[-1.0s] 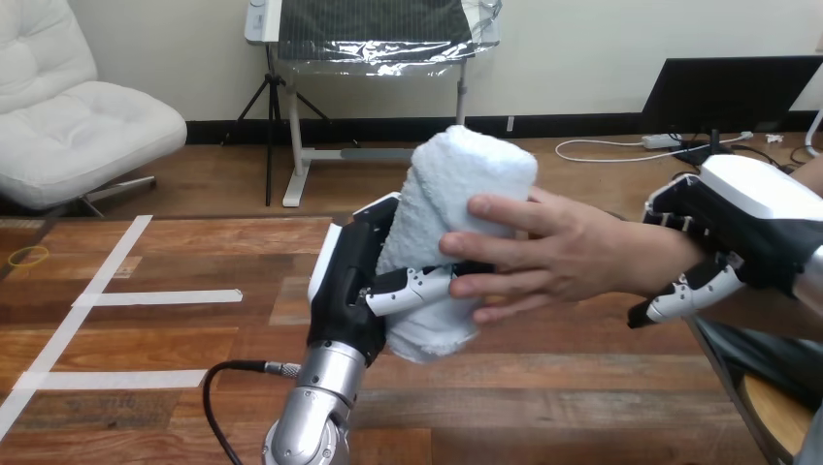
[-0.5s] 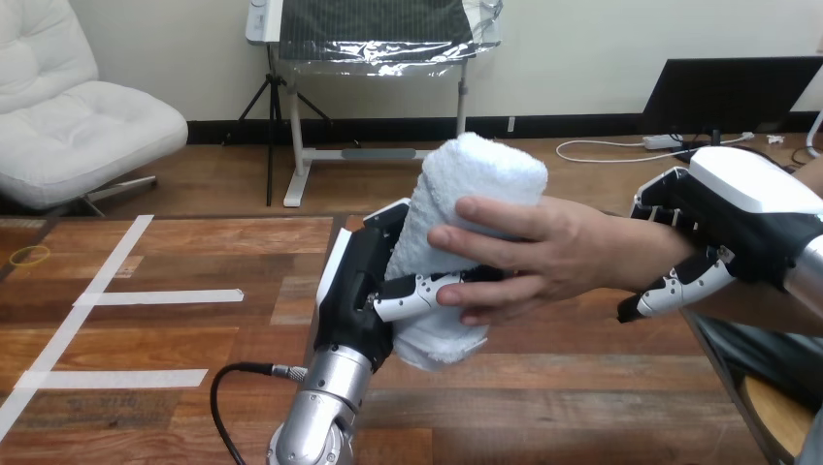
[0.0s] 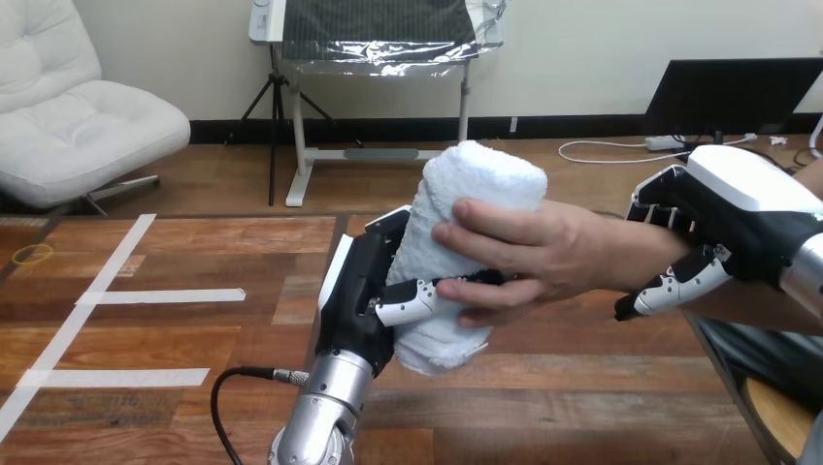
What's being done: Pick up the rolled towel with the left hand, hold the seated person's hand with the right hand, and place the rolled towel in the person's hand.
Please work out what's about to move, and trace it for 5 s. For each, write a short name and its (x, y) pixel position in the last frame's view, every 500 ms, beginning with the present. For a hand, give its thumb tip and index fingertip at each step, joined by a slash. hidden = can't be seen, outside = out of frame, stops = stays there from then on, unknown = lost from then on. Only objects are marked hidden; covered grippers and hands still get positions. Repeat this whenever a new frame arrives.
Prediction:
rolled light blue towel: (464, 254) (469, 257) (475, 259) (478, 258) stops
left robot hand: (502, 276)/(478, 216) (508, 280)/(484, 217) (509, 284)/(487, 218) (511, 284)/(490, 218) (512, 283)/(491, 218) (507, 274)/(490, 222) (487, 252)/(486, 229) (449, 209)/(482, 230) (409, 197)/(478, 231) stops
human hand on the left: (514, 206)/(453, 208) (519, 206)/(460, 209) (525, 207)/(467, 211) (527, 207)/(470, 210) (527, 206)/(471, 207) (527, 203)/(469, 202) (523, 198)/(464, 182) (523, 198)/(465, 180) (527, 204)/(471, 193) (530, 204)/(474, 192) (533, 204)/(478, 192)

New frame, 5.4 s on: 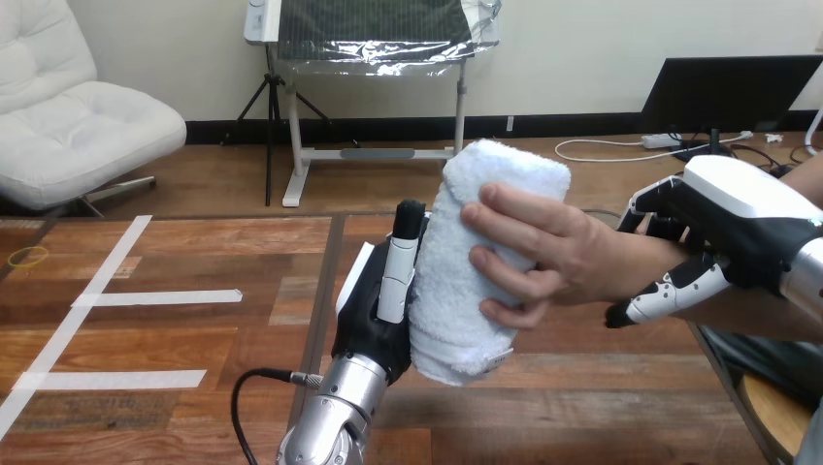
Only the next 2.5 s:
rolled light blue towel: (485, 259) (488, 254) (489, 246) (491, 240) (494, 245) (495, 248)
left robot hand: (411, 202)/(469, 213) (406, 196)/(452, 181) (388, 189)/(415, 161) (359, 183)/(368, 148) (325, 186)/(336, 138) (306, 198)/(332, 128)
right robot hand: (607, 319)/(619, 229) (588, 301)/(597, 210) (585, 274)/(598, 174) (599, 241)/(616, 128) (631, 213)/(642, 89) (658, 213)/(663, 60)
human hand on the left: (535, 204)/(481, 191) (540, 201)/(486, 186) (544, 195)/(491, 178) (547, 191)/(494, 171) (549, 196)/(497, 175) (550, 199)/(497, 179)

